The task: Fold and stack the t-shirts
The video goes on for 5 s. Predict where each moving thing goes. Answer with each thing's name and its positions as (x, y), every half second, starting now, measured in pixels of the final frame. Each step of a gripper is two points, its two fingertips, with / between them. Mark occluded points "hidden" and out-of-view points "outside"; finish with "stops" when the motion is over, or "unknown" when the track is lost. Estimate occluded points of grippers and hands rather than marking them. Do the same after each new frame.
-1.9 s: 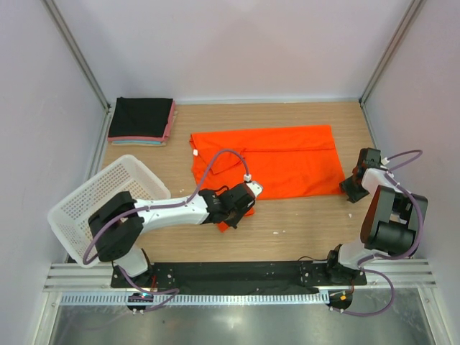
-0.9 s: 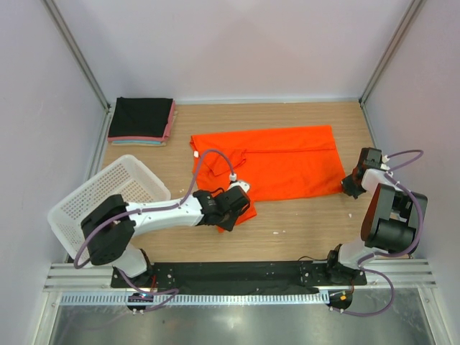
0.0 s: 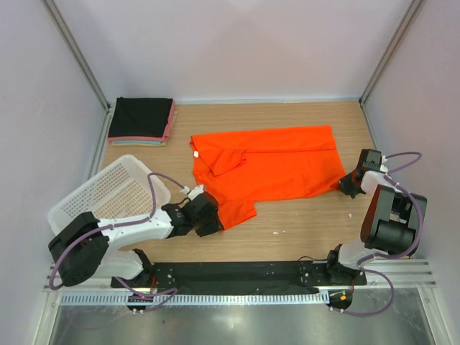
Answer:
orange t-shirt: (261, 168) (261, 167) (262, 166) (263, 165) (263, 160) (263, 156) stops
robot's left gripper: (216, 230)/(223, 227) (219, 230)/(220, 230) (220, 217)/(220, 217) (208, 202)/(208, 202) (202, 180)/(202, 180) (200, 161)/(200, 161) (198, 158)/(198, 158) (199, 159)/(199, 159) (201, 153)/(201, 153) (203, 150)/(203, 150) (204, 150)/(204, 150)
robot's right gripper: (341, 189)/(341, 189) (341, 190)/(341, 190) (341, 192)/(341, 192) (344, 192)/(344, 192) (345, 176)/(345, 176) (341, 164)/(341, 164) (337, 157)/(337, 157) (335, 149)/(338, 154) (334, 153)/(338, 156) (334, 146)/(340, 152) (327, 148)/(333, 153)

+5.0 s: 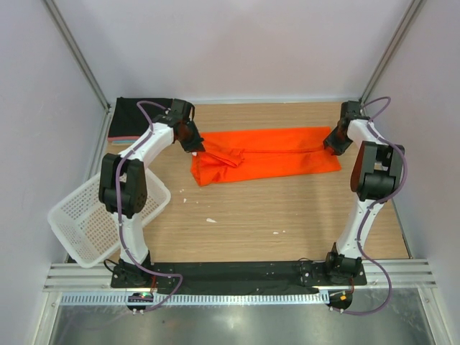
robot's left gripper: (204, 150)/(204, 150) (204, 149)/(204, 149) (202, 144)/(202, 144) (203, 145)/(203, 145) (202, 141)/(202, 141) (198, 139)/(203, 136) (220, 167)/(226, 165) (205, 174)/(212, 173) (186, 152)/(195, 148) (176, 167)/(183, 161) (170, 166)/(178, 161)
robot's right gripper: (327, 149)/(333, 154) (333, 153)/(333, 153) (334, 153)/(334, 153) (334, 152)/(334, 152) (335, 149)/(335, 149) (332, 144)/(336, 147) (328, 156)/(332, 159) (331, 167)/(336, 170) (289, 135)/(299, 136) (222, 135)/(232, 125) (209, 157)/(213, 144)

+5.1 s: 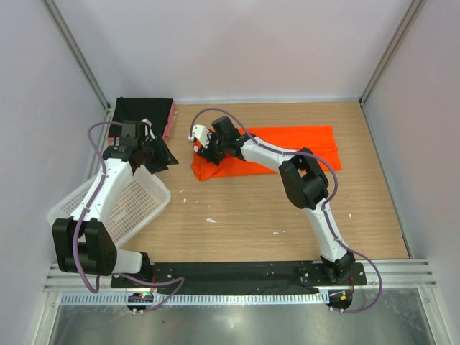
robot's right gripper: (208, 160)/(212, 147) (210, 153)/(213, 146) (211, 143)/(211, 143) (210, 134)/(210, 134) (214, 132)/(214, 132) (216, 130)/(216, 130) (217, 128)/(217, 128) (219, 123)/(219, 123) (228, 122)/(232, 120) (229, 126)/(230, 125) (239, 130)/(240, 130)

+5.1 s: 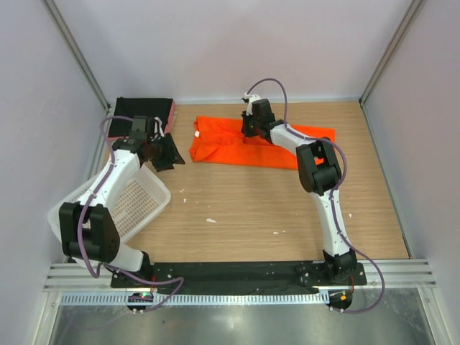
orange t-shirt: (263, 144) (263, 144) (263, 144) (263, 144) (263, 144) (263, 144) (271, 146) (276, 145) stops
robot's left gripper: (175, 167)/(184, 162) (181, 157)/(190, 153) (194, 155)/(202, 153) (200, 164)/(209, 163) (199, 167)/(208, 165) (199, 170)/(208, 168) (196, 169)/(205, 168) (204, 173)/(212, 174) (207, 171)/(213, 172) (209, 168)/(215, 170) (211, 169)/(211, 169)
robot's right gripper: (241, 131)/(242, 131) (244, 125)/(244, 125) (259, 137)/(260, 138) (332, 160)/(336, 163) (334, 169)/(337, 173) (333, 170)/(334, 172) (345, 173)/(345, 173) (346, 165)/(346, 165) (346, 161)/(346, 161) stops

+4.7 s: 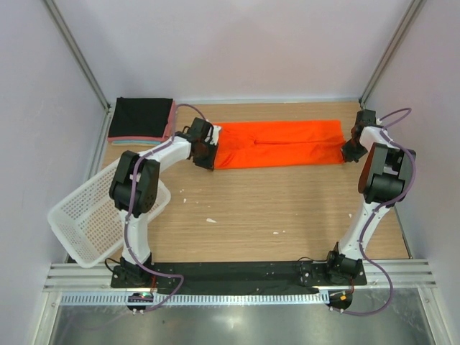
robot's left gripper: (211, 168)/(213, 169) (210, 167)/(210, 167) (208, 164)/(209, 164) (207, 164)/(207, 164) (208, 164)/(208, 164) (206, 167)/(207, 167) (202, 161)/(208, 161) (218, 159)/(224, 159) (212, 149)/(219, 148) (213, 132)/(220, 129) (233, 132)/(240, 130)
robot's right gripper: (346, 161)/(346, 161) (348, 161)/(348, 161) (348, 161)/(348, 161) (349, 161)/(349, 161) (349, 161)/(349, 161) (349, 161)/(349, 161) (348, 162)/(350, 163) (355, 158)/(359, 161) (351, 144)/(355, 147) (344, 126)/(348, 130) (334, 148)/(337, 151)

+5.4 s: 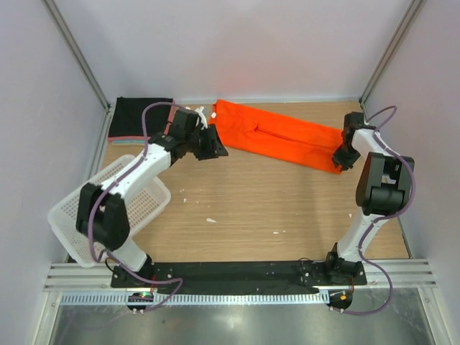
orange t-shirt: (275, 137) (275, 137) (276, 138) (275, 144) (271, 153) (272, 155) (272, 155) (272, 155) (272, 155) (267, 156) (267, 156)
robot's left gripper: (219, 156)/(227, 154) (209, 174)/(217, 173) (204, 179)/(213, 179) (199, 178)/(209, 177) (203, 172)/(212, 170) (221, 158)/(229, 155) (228, 154)/(236, 152) (236, 139)/(243, 136) (231, 138)/(238, 135) (222, 138)/(229, 135) (239, 179)/(247, 172)
robot's right gripper: (337, 168)/(340, 170) (341, 159)/(348, 163) (338, 171)/(344, 174) (337, 190)/(337, 190) (303, 208)/(305, 209) (309, 191)/(310, 191) (305, 213)/(305, 213) (303, 194)/(303, 195) (302, 175)/(303, 176) (308, 158)/(309, 158) (310, 167)/(313, 168)

